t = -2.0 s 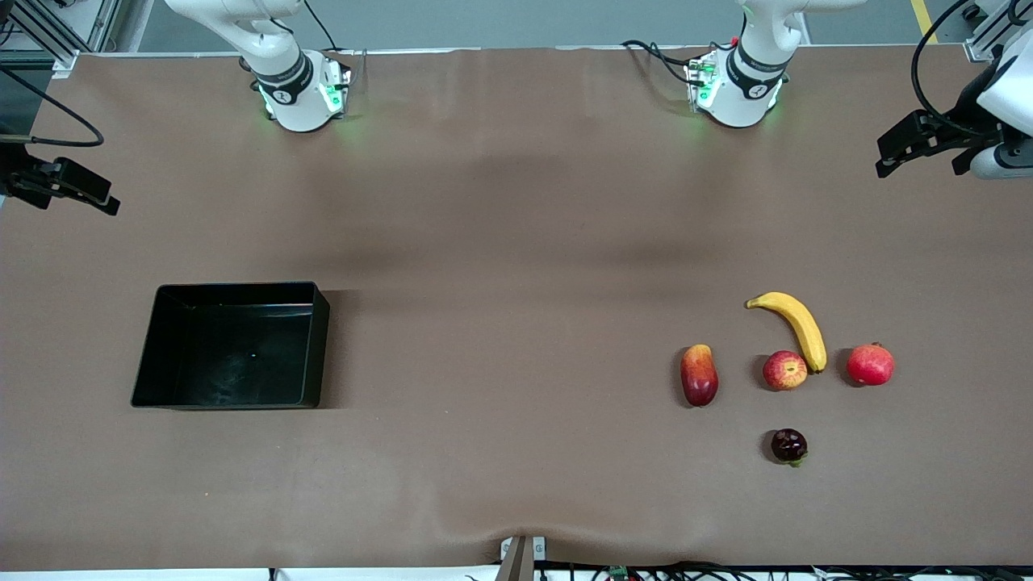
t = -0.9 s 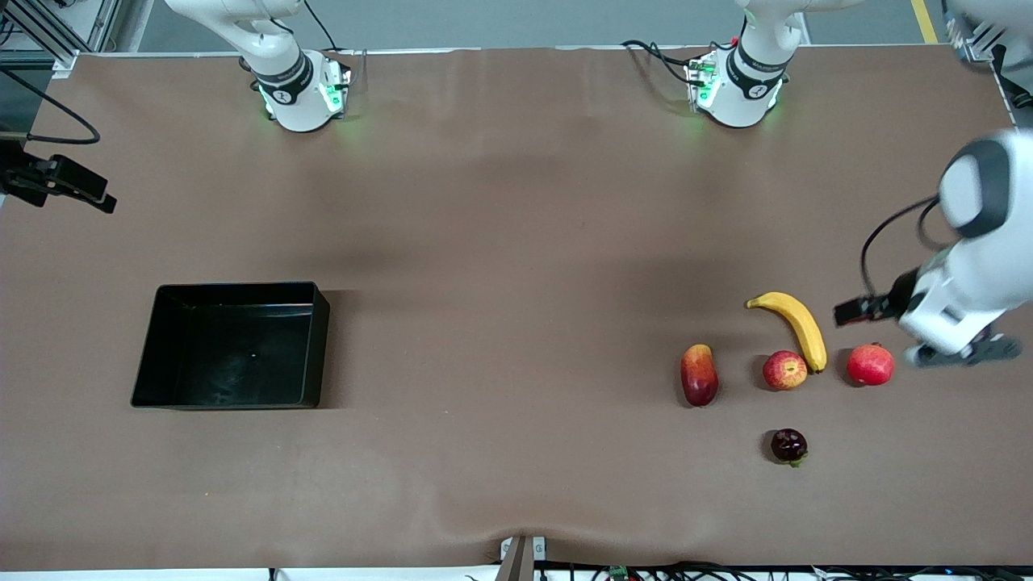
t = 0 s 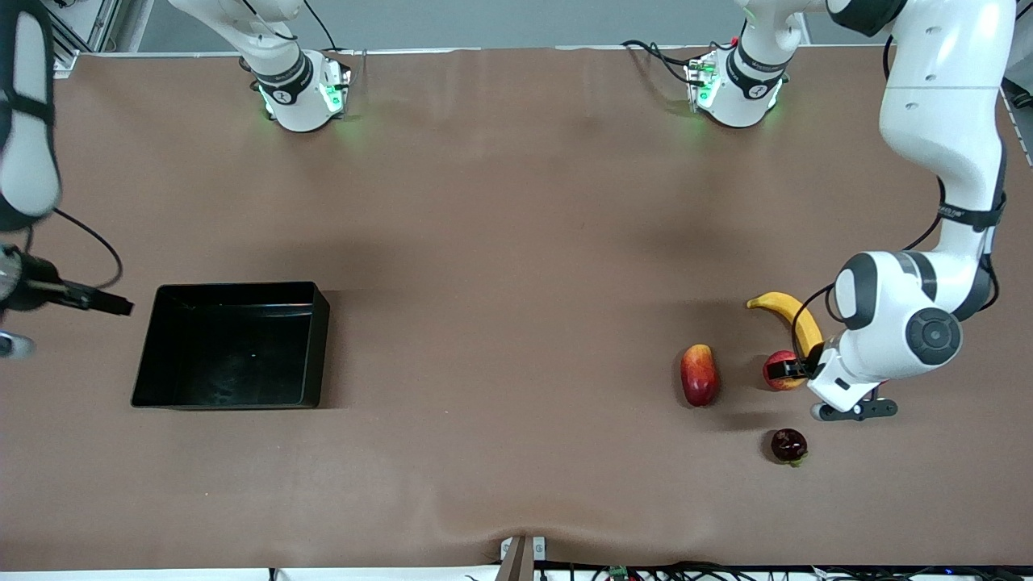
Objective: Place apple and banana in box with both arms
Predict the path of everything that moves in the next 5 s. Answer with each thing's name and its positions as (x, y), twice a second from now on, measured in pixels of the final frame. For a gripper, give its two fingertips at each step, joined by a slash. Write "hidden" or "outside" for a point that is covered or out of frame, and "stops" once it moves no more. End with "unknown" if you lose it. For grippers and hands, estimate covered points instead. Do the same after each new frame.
black box: (232, 345) (232, 345) (232, 345) (234, 346) (272, 343) (376, 326) (505, 299) (590, 282) stops
red-yellow apple: (784, 370) (784, 370) (780, 373) (799, 351) (825, 326) (826, 313) (799, 304) (754, 296) (686, 281) hidden hidden
robot's left gripper: (774, 375)/(818, 371) (767, 374)/(802, 371) (763, 376)/(800, 375) (776, 354)/(818, 354) (802, 321)/(847, 321) (809, 309)/(855, 308) (783, 302)/(828, 300) (736, 301)/(779, 295) (652, 286)/(691, 276) (611, 287)/(645, 276) (594, 282)/(626, 272)
robot's right gripper: (75, 296)/(126, 308) (119, 328)/(167, 336) (127, 347)/(170, 348) (153, 351)/(163, 352) (173, 360)/(175, 360) (311, 342)/(313, 342) (480, 289)/(482, 289) (504, 282)/(514, 283) (450, 288)/(493, 294) (319, 331)/(369, 331) (200, 342)/(250, 338)

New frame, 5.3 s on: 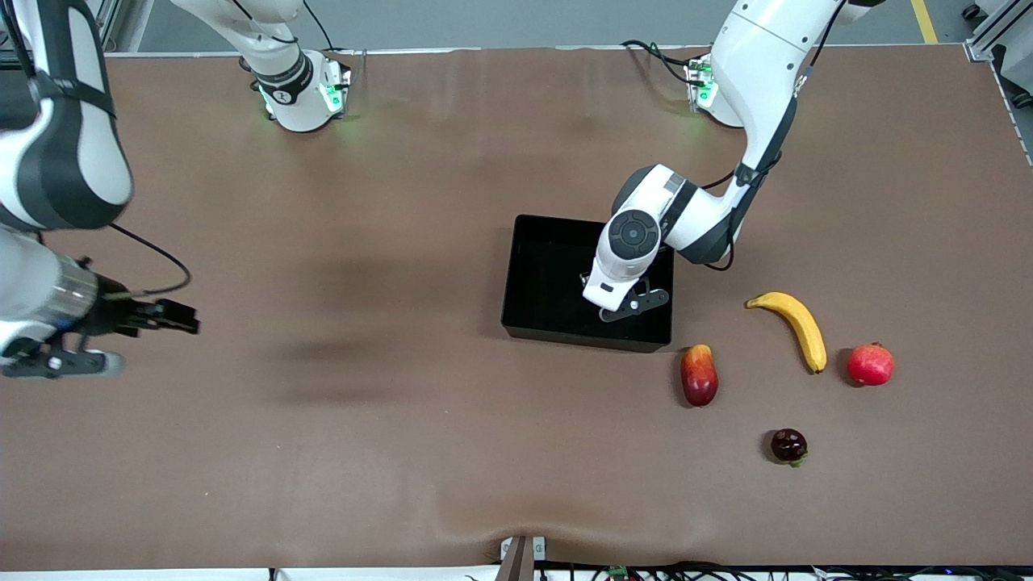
yellow banana: (796, 326) (796, 326) (796, 326) (796, 326) (796, 326) (796, 327) (794, 326) (722, 306) (622, 284) (569, 277) (555, 278)
robot's left gripper: (595, 284)/(626, 274) (590, 290)/(629, 277) (646, 306)/(693, 285) (780, 333)/(825, 313) (784, 335)/(822, 316) (791, 330)/(819, 313) (796, 328)/(811, 320) (723, 309)/(740, 300) (607, 278)/(624, 269) (569, 270)/(585, 263) (553, 277)/(569, 270)
robot's right gripper: (137, 330)/(192, 327) (51, 255)/(118, 254) (52, 208)/(117, 210) (51, 201)/(116, 204) (47, 197)/(111, 201) (50, 211)/(114, 215) (52, 215)/(115, 219) (55, 216)/(119, 219) (59, 217)/(125, 219) (65, 217)/(131, 219) (54, 221)/(120, 224)

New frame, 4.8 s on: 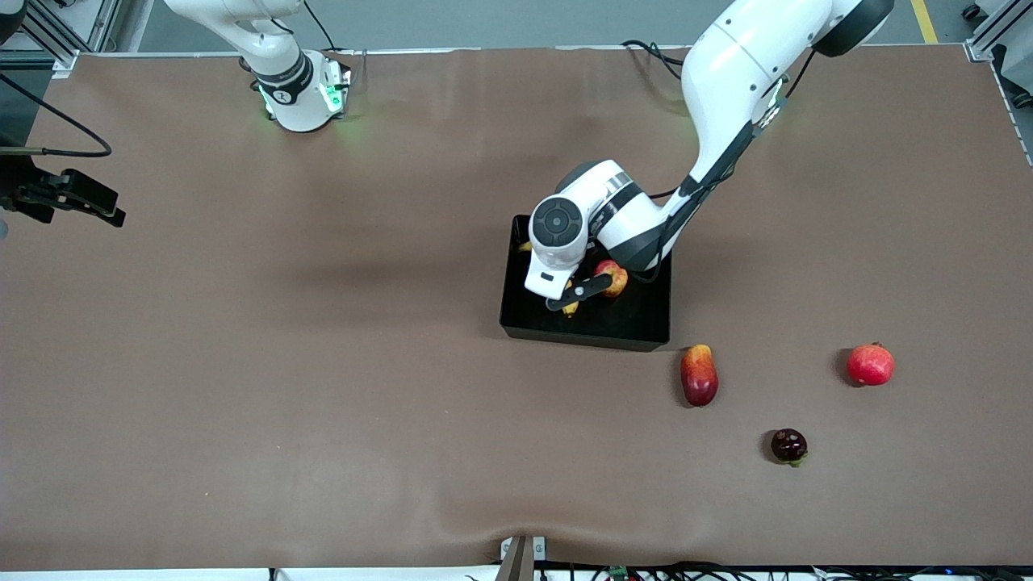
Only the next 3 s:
robot's left gripper: (554, 270)/(570, 263) (553, 279)/(569, 272) (558, 311)/(598, 291) (662, 324)/(708, 293) (808, 316)/(862, 288) (860, 254)/(922, 235) (874, 208)/(942, 199)

